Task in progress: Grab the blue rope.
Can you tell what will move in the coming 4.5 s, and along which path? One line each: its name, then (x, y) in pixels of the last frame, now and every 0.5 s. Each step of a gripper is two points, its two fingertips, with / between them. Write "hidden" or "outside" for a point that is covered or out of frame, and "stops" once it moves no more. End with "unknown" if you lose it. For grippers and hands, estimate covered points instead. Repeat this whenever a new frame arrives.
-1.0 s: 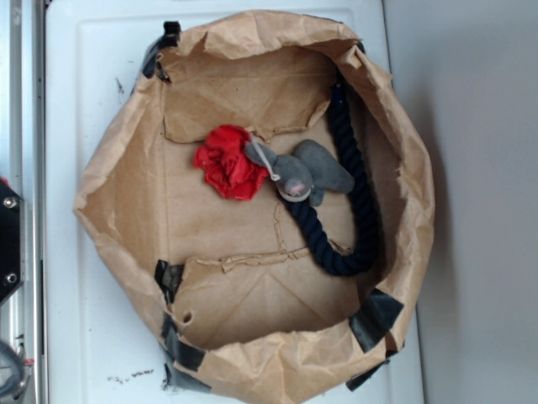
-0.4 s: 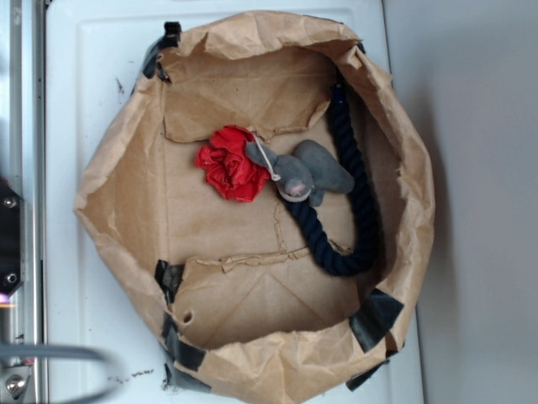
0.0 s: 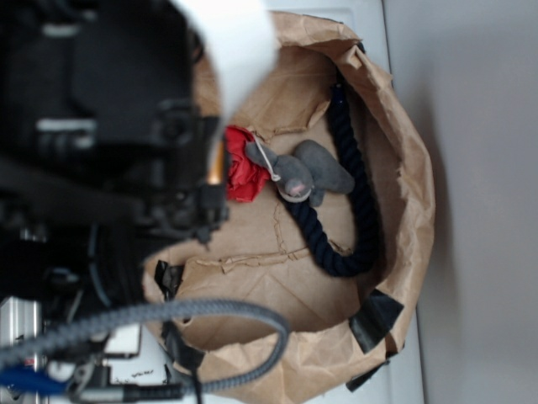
dark blue rope: (342, 202) (342, 202) (342, 202) (342, 202) (342, 202) (343, 201) (344, 201) (344, 200) (339, 192) (334, 183)
black robot gripper: (109, 227)/(109, 143) (212, 211)/(233, 151) (277, 210)/(312, 165) (285, 229)/(324, 188) (294, 248)/(336, 210) (293, 243)/(332, 209) (292, 238)/(328, 208) (290, 233)/(324, 206) (276, 226)/(301, 206) (262, 221)/(279, 206)

